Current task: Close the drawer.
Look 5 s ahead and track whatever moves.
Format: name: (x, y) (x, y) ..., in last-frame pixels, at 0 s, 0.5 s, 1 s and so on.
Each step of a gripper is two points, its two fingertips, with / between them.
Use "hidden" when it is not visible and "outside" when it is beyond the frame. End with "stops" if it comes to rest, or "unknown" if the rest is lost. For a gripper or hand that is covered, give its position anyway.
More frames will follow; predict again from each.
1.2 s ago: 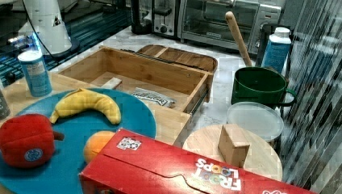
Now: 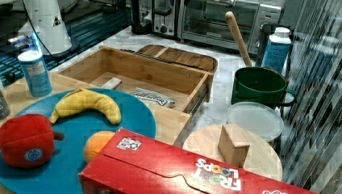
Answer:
wooden drawer: (137, 84) (137, 84) (137, 84) (137, 84) (137, 84) (137, 84) (136, 85) (131, 89) hidden hidden hidden
silver snack bar: (152, 98) (152, 98) (152, 98) (152, 98) (152, 98) (152, 98) (151, 99) (146, 104) hidden hidden hidden
small white box: (111, 86) (111, 86) (111, 86) (111, 86) (111, 86) (111, 86) (110, 87) (104, 91) hidden hidden hidden
black robot gripper: outside outside (166, 25)/(167, 24) (165, 36)/(167, 35) (165, 48)/(166, 47) (164, 58)/(165, 57) (159, 61)/(160, 60) (154, 66)/(156, 65) (145, 77)/(147, 76) (134, 90)/(136, 89) (127, 98)/(130, 96)

